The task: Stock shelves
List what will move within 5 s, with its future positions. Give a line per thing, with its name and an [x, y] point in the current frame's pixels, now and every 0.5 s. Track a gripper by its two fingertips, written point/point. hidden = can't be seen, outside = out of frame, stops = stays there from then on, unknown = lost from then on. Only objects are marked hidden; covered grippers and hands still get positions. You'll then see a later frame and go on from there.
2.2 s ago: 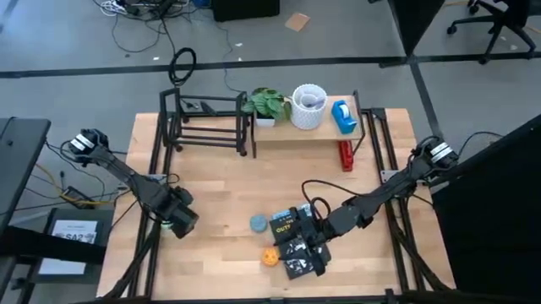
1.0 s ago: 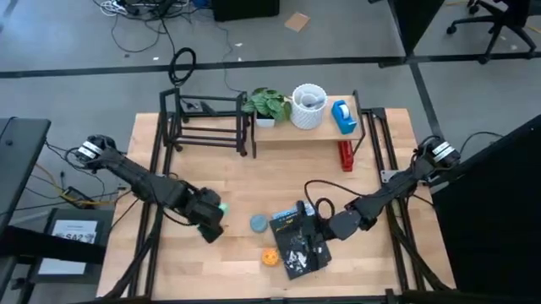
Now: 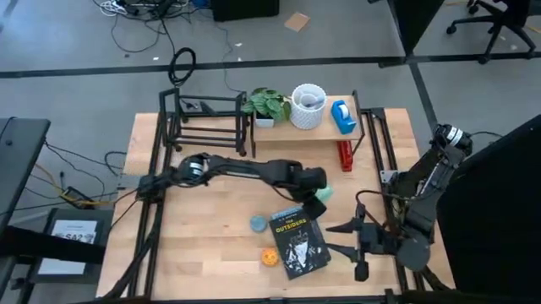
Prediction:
mint green stapler: [320, 197] [326, 208] [330, 224] [333, 224] [334, 225] [336, 228] [335, 223] [336, 222] [339, 223] [341, 218] [339, 218]
left gripper: [314, 194]/[322, 203] [320, 211]/[326, 202] [323, 226]/[328, 216] [324, 224]/[330, 216] [324, 226]/[330, 217] [326, 232]/[329, 222] [325, 231]/[321, 220] [326, 230]/[323, 220] [328, 229]/[327, 219] [327, 224]/[326, 211] [322, 222]/[325, 207]
right gripper: [326, 229]/[325, 245] [327, 232]/[327, 247] [329, 243]/[330, 257] [343, 233]/[337, 243] [346, 226]/[340, 238] [347, 220]/[343, 234] [342, 225]/[336, 235] [341, 226]/[336, 235] [340, 231]/[335, 239] [345, 228]/[339, 238] [349, 218]/[342, 231]

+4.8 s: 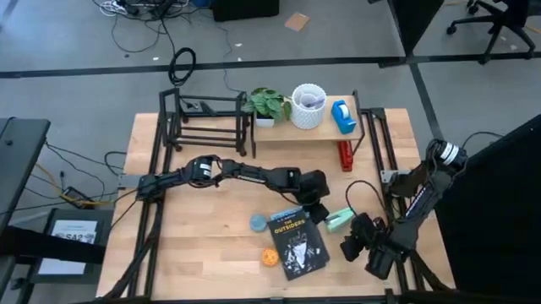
mint green stapler: [340, 219] [339, 218] [338, 217] [337, 215] [335, 211] [334, 210] [332, 206] [328, 201] [327, 202] [330, 203] [339, 205]
right gripper: [352, 221]/[345, 234] [345, 214]/[338, 225] [344, 213]/[336, 224] [343, 212]/[335, 223] [344, 211]/[335, 220] [341, 210]/[332, 218] [338, 203]/[328, 211] [334, 197]/[324, 207] [332, 198]/[323, 208] [336, 209]/[328, 220] [340, 211]/[331, 222]

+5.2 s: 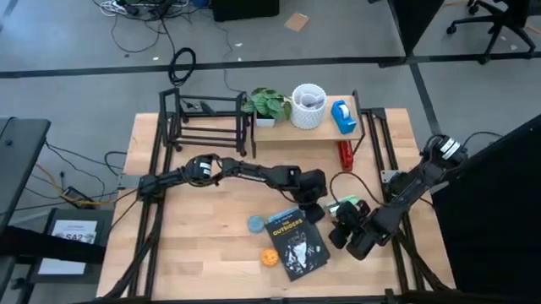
left gripper: [329, 216]/[325, 205] [332, 216]/[330, 204] [333, 215]/[330, 205] [334, 215]/[331, 205] [335, 212]/[333, 202] [336, 210]/[334, 199] [337, 210]/[333, 200] [337, 214]/[332, 203] [335, 220]/[330, 209] [335, 218]/[330, 208] [329, 215]/[328, 201]
right gripper: [341, 210]/[332, 222] [343, 221]/[336, 234] [340, 229]/[335, 236] [341, 227]/[336, 234] [349, 214]/[341, 223] [355, 204]/[345, 214] [351, 200]/[342, 211] [350, 201]/[341, 211] [350, 207]/[341, 217] [347, 205]/[338, 216] [344, 201]/[336, 212]

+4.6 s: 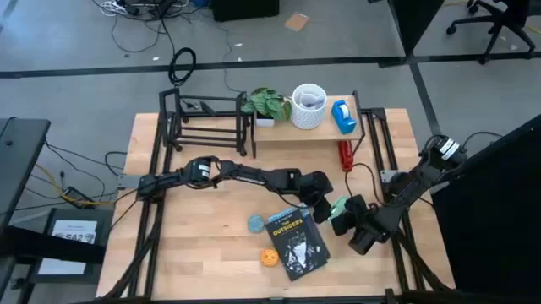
mint green stapler: [341, 209] [336, 207] [337, 208] [338, 208] [337, 208] [336, 195] [334, 183] [333, 171] hidden hidden [327, 161]
left gripper: [335, 218]/[330, 208] [328, 215]/[327, 199] [314, 210]/[314, 191] [293, 223]/[305, 210] [285, 223]/[298, 215] [285, 222]/[298, 215] [285, 222]/[298, 214] [285, 221]/[298, 214] [284, 222]/[298, 215] [284, 223]/[297, 216] [280, 225]/[295, 217]
right gripper: [347, 205]/[337, 215] [343, 200]/[336, 211] [336, 228]/[331, 235] [340, 245]/[336, 252] [347, 223]/[339, 232] [344, 205]/[335, 212] [341, 186]/[332, 191] [338, 168]/[328, 171] [337, 162]/[326, 164] [335, 158]/[324, 160] [333, 160]/[322, 162]

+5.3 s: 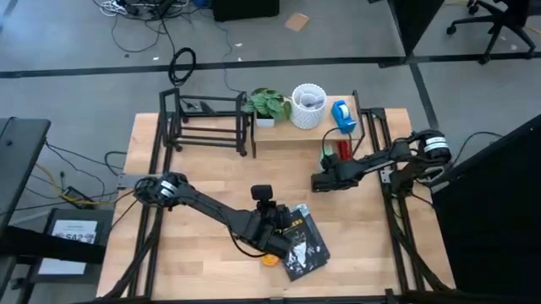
mint green stapler: [326, 160] [323, 162] [322, 178] [323, 185] [325, 182] [319, 187] [314, 192] [314, 193] [313, 192] [315, 194] [320, 201]
left gripper: [277, 226]/[292, 219] [277, 227]/[291, 219] [276, 227]/[291, 220] [292, 225]/[306, 215] [308, 217]/[320, 205] [312, 203]/[322, 197] [309, 204]/[320, 200] [303, 209]/[309, 196] [303, 209]/[309, 196] [303, 211]/[311, 199] [303, 218]/[314, 207]
right gripper: [332, 160]/[321, 162] [329, 164]/[319, 168] [328, 183]/[320, 187] [329, 194]/[323, 198] [329, 193]/[325, 197] [325, 198]/[322, 201] [326, 206]/[322, 209] [326, 203]/[320, 208] [322, 197]/[314, 205] [321, 198]/[314, 206] [328, 207]/[322, 213]

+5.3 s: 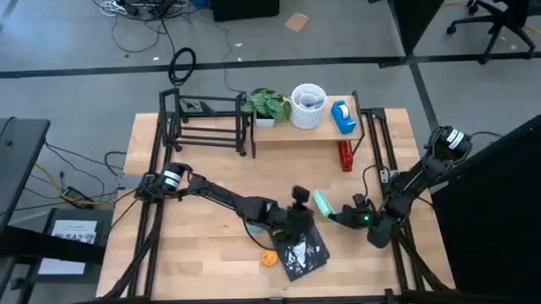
mint green stapler: [323, 204] [325, 206] [327, 208] [329, 210] [331, 210] [333, 211] [331, 193] [329, 190] stops
left gripper: [303, 222]/[315, 212] [309, 221]/[318, 210] [316, 220]/[320, 209] [320, 220]/[321, 208] [321, 222]/[320, 210] [322, 223]/[320, 212] [316, 210]/[315, 197] [316, 204]/[318, 191] [308, 204]/[314, 191] [293, 213]/[303, 200] [286, 219]/[298, 209]
right gripper: [331, 213]/[327, 217] [330, 216]/[325, 220] [328, 219]/[323, 223] [330, 218]/[324, 223] [336, 212]/[330, 219] [341, 206]/[336, 215] [342, 186]/[340, 196] [338, 181]/[335, 192] [335, 190]/[331, 198] [334, 197]/[328, 201] [332, 193]/[322, 198]

